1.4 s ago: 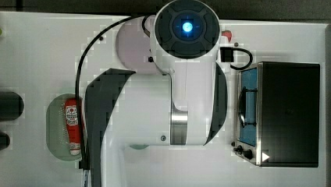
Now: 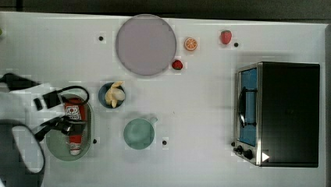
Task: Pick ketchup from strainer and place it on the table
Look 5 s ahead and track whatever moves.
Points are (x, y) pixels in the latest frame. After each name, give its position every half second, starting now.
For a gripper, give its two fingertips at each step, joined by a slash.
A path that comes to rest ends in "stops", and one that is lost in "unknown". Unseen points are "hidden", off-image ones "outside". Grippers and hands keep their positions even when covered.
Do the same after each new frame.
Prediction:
red ketchup bottle: (74, 126) (74, 126) (74, 126) (76, 125) (76, 123) hidden (68, 123) (59, 112) (109, 76) hidden hidden
gripper: (80, 123)/(49, 111) (59, 128)/(29, 122) (70, 131)/(43, 131) (77, 130)/(53, 129) (84, 124)/(62, 123) (79, 119)/(63, 118) (78, 126)/(62, 123) (54, 113)/(34, 106) (98, 79)/(78, 72) (187, 69)/(169, 63) (211, 84)/(196, 77)

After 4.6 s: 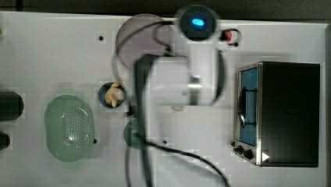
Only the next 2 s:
gripper: (195, 71)/(178, 64) (208, 87)/(193, 79) (181, 105)/(166, 101) (180, 103)/(160, 97) (193, 89)/(170, 81)

